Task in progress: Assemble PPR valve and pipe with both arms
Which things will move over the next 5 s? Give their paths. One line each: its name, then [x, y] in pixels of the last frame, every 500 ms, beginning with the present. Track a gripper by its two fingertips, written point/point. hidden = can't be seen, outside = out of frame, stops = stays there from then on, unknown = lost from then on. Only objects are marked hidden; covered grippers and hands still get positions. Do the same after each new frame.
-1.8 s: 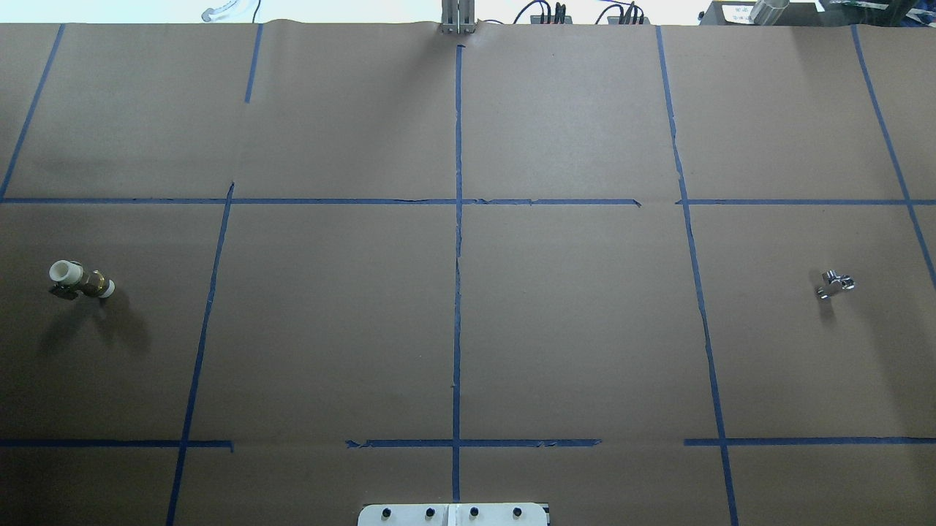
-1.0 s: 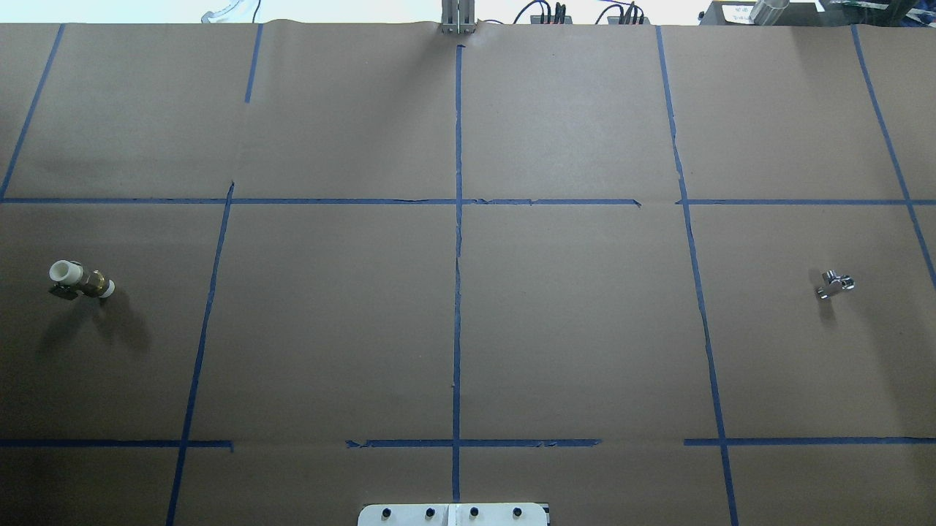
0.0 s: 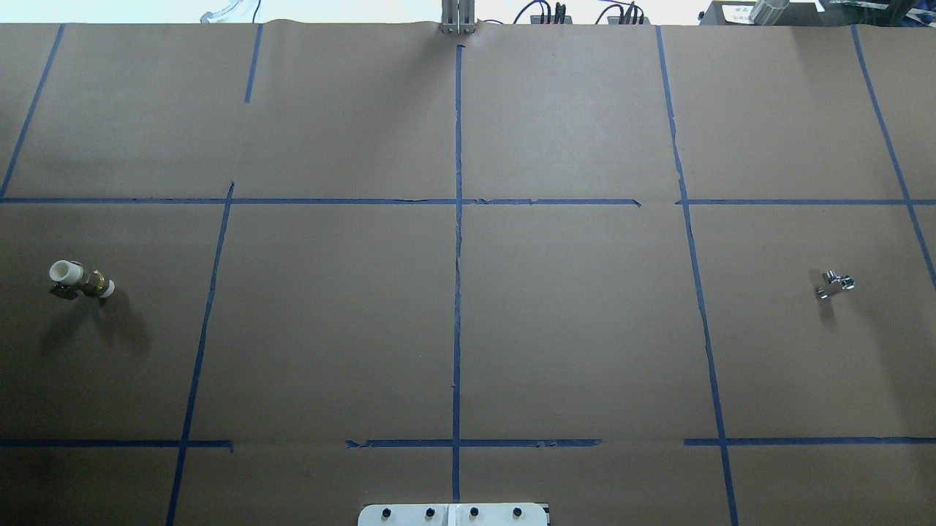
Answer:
white PPR valve with brass body: [82, 281] [82, 281] [82, 281] [82, 281] [82, 281] [82, 281] [82, 281] [82, 281] [82, 280] [109, 278] [212, 272]
robot's left gripper: outside outside outside/[39, 261] [25, 271]/[82, 270] [44, 276]/[99, 275] [53, 278]/[92, 278] [51, 277]/[90, 277] [49, 273]/[88, 273] [53, 270]/[84, 270] [64, 263]/[86, 264] [131, 227]/[153, 227]

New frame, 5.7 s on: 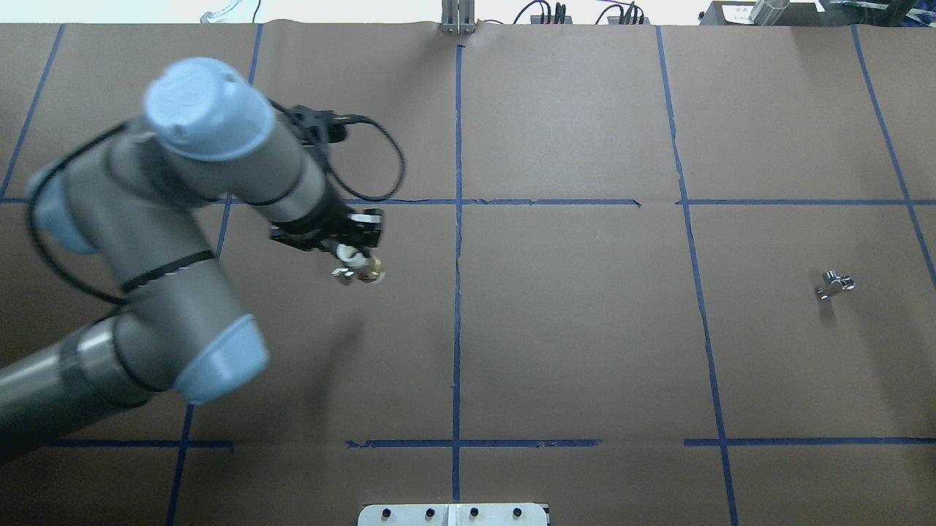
white PPR valve with brass body: [358, 264] [436, 261] [457, 274] [457, 283] stops
robot's left gripper: [341, 251]/[364, 249] [428, 251]/[451, 249] [448, 264]/[470, 263] [448, 272]/[469, 272] [444, 273]/[469, 273] [437, 269]/[486, 268] [416, 267]/[476, 266] [395, 270]/[454, 268] [389, 273]/[449, 269] [377, 277]/[437, 272] [376, 276]/[437, 272]
robot's right gripper: outside outside outside outside outside outside outside [865, 274]/[917, 263] [827, 283]/[876, 269] [809, 291]/[856, 278] [810, 293]/[850, 282]

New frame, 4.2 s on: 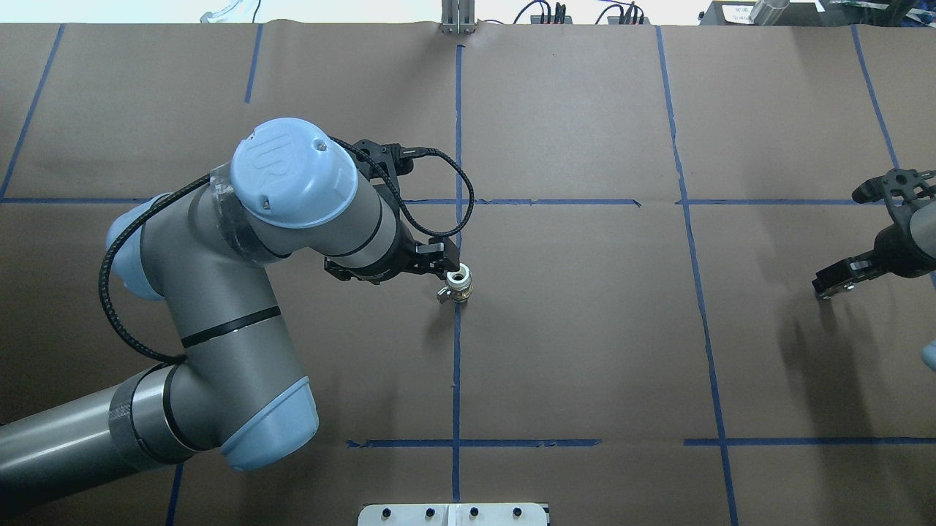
small chrome pipe fitting: [835, 283] [835, 283] [835, 283] [835, 283] [761, 266] [686, 248] [586, 241] [470, 246] [462, 260] stops
robot's left gripper: [382, 276]/[442, 271] [377, 276]/[437, 272] [376, 276]/[436, 271] [376, 276]/[436, 271] [375, 275]/[435, 271] [346, 284]/[407, 280] [304, 295]/[365, 291] [284, 301]/[345, 296] stops
robot's right gripper: [817, 286]/[865, 273] [808, 292]/[853, 279] [812, 294]/[848, 285] [819, 293]/[838, 289] [790, 274]/[803, 271] [641, 261]/[655, 261] [501, 249]/[517, 252] [458, 249]/[475, 254] [450, 266]/[466, 271] stops

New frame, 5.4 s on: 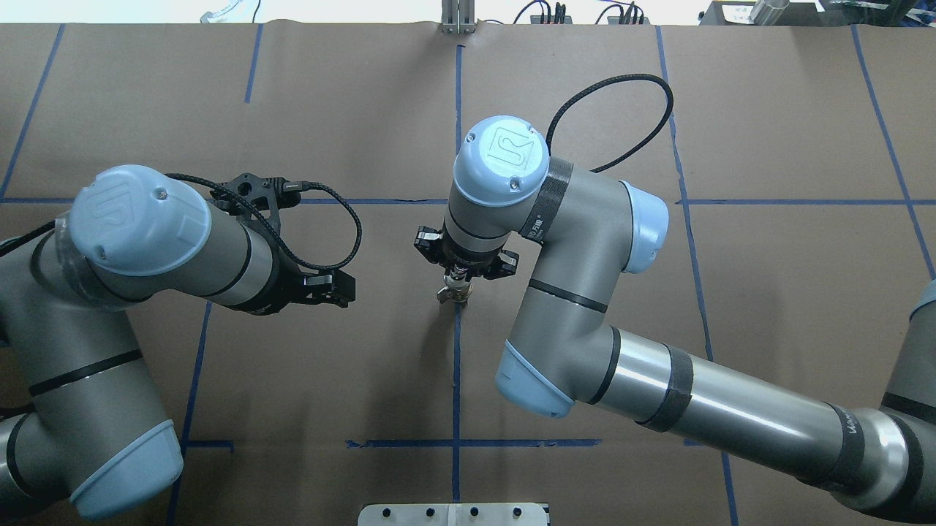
robot's left gripper: [282, 303]/[344, 299] [281, 303]/[343, 298] [277, 305]/[339, 300] [250, 311]/[313, 310] [171, 287]/[233, 297] [26, 242]/[84, 264] outside outside outside outside outside
robot's right gripper: [450, 271]/[468, 276] [438, 268]/[481, 279] [435, 250]/[488, 266] [528, 243]/[589, 262] [712, 245]/[775, 252] [916, 244]/outside outside outside outside stops

